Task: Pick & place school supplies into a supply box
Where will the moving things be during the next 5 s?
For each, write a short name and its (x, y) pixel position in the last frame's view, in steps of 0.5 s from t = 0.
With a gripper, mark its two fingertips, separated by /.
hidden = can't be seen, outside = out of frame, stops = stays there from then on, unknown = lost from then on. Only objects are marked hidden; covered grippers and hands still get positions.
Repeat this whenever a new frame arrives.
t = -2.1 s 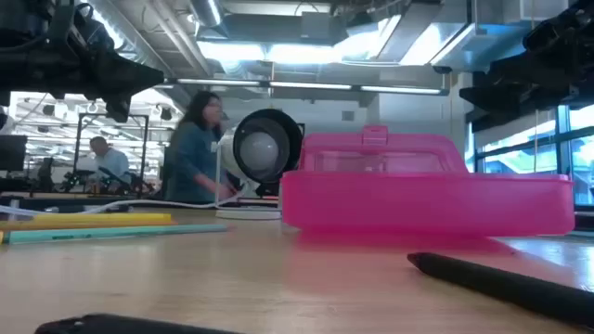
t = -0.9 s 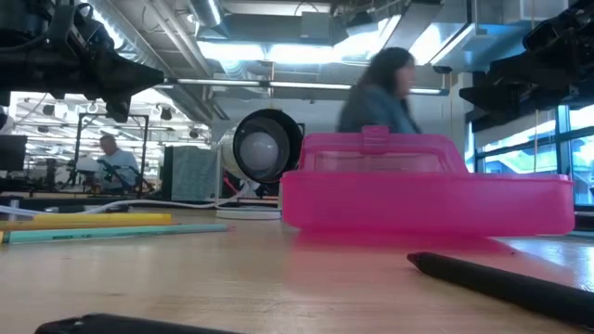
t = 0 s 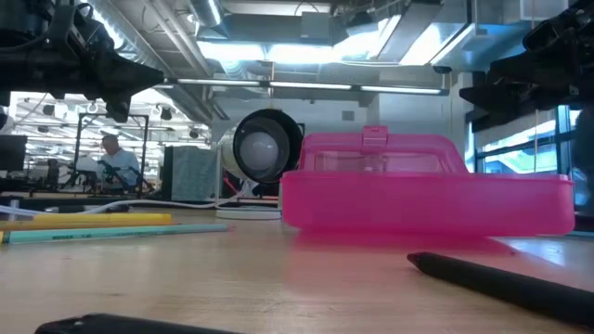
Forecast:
robot's right gripper: (489, 68)/(460, 94) (489, 68)/(460, 94) (489, 68)/(460, 94) (489, 67)/(460, 94) (466, 62)/(455, 94) (456, 62)/(464, 87) (457, 78)/(480, 90) (457, 117)/(480, 122) (453, 173)/(469, 173) (448, 207)/(463, 204) (454, 224)/(467, 221)

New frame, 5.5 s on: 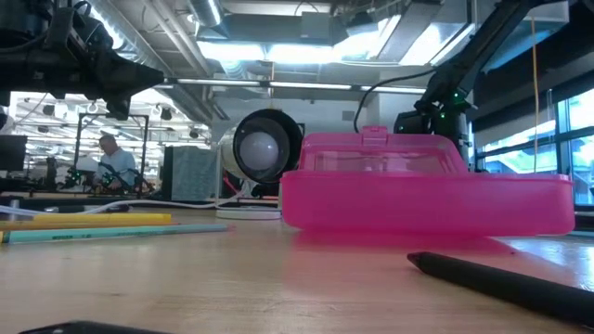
yellow pen: hidden hidden hidden (467, 131) (433, 89) (428, 142) (417, 189) (416, 197) hidden hidden hidden
robot's left gripper: (164, 79)/(163, 78) (164, 79)/(163, 78) (164, 79)/(163, 78) (164, 79)/(163, 78) (164, 75)/(164, 74) (164, 75)/(164, 74) (164, 75)/(163, 74) (165, 77)/(162, 71) (158, 41)/(148, 29) (168, 34)/(156, 22) (157, 132)/(148, 126)
robot's right gripper: (457, 224)/(465, 222) (459, 223)/(463, 223) (470, 206)/(473, 205) (453, 129)/(456, 130) (427, 67)/(426, 72) (437, 165)/(434, 167) (431, 212)/(428, 212) (427, 213)/(424, 213) (426, 212)/(422, 212) stops

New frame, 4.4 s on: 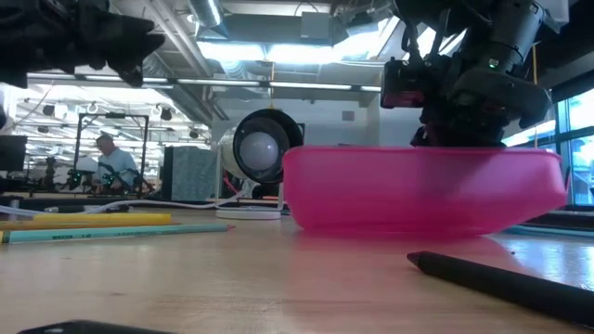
pink plastic supply box: (422, 189) (421, 187) (421, 187) (421, 187) (418, 182) (404, 169) (402, 174) (398, 183) (393, 193) (393, 198) (386, 194)
yellow pen: (102, 218) (102, 218) (102, 218) (102, 218) (102, 217) (141, 171) (252, 91) (341, 78) (347, 132) (336, 192) hidden
robot's left gripper: (165, 38)/(155, 26) (161, 117)/(153, 110) (140, 194)/(129, 194) (133, 220)/(123, 223) (126, 226)/(123, 227) (167, 168)/(165, 167) (282, 10)/(281, 8) (357, 67)/(356, 64) (361, 126)/(360, 123) (349, 198)/(348, 196) (342, 225)/(342, 224)
robot's right gripper: (425, 211)/(419, 211) (424, 211)/(419, 211) (424, 210)/(418, 211) (423, 210)/(418, 211) (411, 202)/(408, 202) (411, 168)/(406, 170) (402, 168)/(393, 171) (418, 210)/(406, 209) (446, 229)/(431, 225) (447, 227)/(432, 222) (437, 135)/(424, 139)

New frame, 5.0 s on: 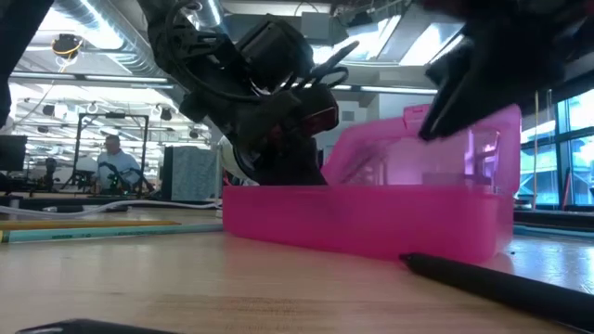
pink plastic supply box: (386, 194) (382, 193) (373, 188) (375, 190) stops
black pen: hidden hidden hidden hidden hidden hidden hidden hidden hidden (471, 113) (392, 109)
robot's left gripper: (342, 225)/(342, 224) (345, 227)/(347, 226) (338, 223)/(340, 222) (336, 217)/(340, 216) (352, 205)/(357, 203) (359, 207)/(362, 206) (358, 206)/(363, 204) (361, 199)/(370, 196) (370, 138)/(377, 134) (285, 128)/(288, 123) (188, 153)/(189, 150)
robot's right gripper: (437, 135)/(424, 139) (526, 145)/(509, 151) (536, 171)/(533, 166) (553, 172)/(556, 166) outside outside outside outside outside (498, 124)/(498, 125) (414, 120)/(413, 122)

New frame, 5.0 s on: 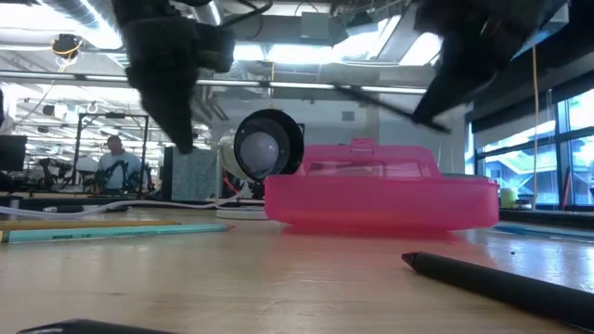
black pen: (392, 109) (368, 168) (369, 177) (369, 177) hidden hidden hidden hidden hidden hidden hidden
robot's left gripper: (188, 153)/(189, 150) (100, 177)/(100, 177) (55, 187)/(54, 188) (3, 186)/outside outside (35, 198)/(26, 202) (41, 223)/(32, 229) (37, 236)/(25, 242) (32, 242)/(30, 243) (41, 230)/(40, 230) (54, 224)/(53, 224)
robot's right gripper: (414, 120)/(413, 122) (405, 182)/(403, 183) (407, 189)/(405, 190) (407, 190)/(406, 191) (418, 231)/(415, 230) (415, 229)/(410, 228) (421, 230)/(416, 230) (426, 232)/(420, 232) (427, 232)/(420, 233) (425, 209)/(418, 212) (415, 182)/(409, 187)

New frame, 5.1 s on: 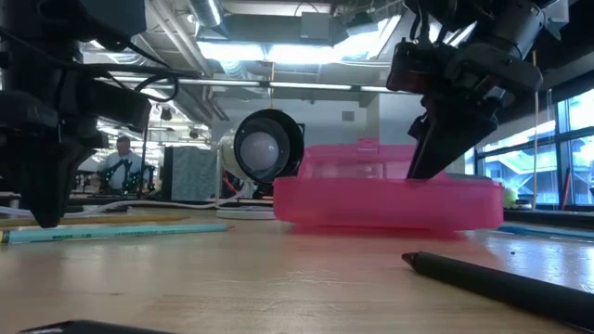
yellow wooden pencil: (90, 220) (110, 189) (251, 102) (296, 136) (342, 170) hidden hidden hidden hidden hidden hidden
robot's left gripper: (53, 224)/(53, 224) (94, 193)/(93, 193) (236, 113)/(235, 112) (325, 107)/(325, 107) (356, 171)/(357, 170) (345, 205)/(345, 205) (345, 205)/(346, 204) (348, 204)/(349, 203) (361, 156)/(362, 153) (315, 73)/(316, 68) (289, 53)/(289, 45)
robot's right gripper: (415, 183)/(409, 187) (414, 169)/(408, 173) (465, 130)/(458, 135) (506, 135)/(501, 137) (555, 145)/(550, 149) (559, 161)/(555, 163) (555, 175)/(555, 175) (563, 213)/(566, 213) (565, 223)/(568, 222) (549, 220)/(553, 219) (544, 237)/(548, 236)

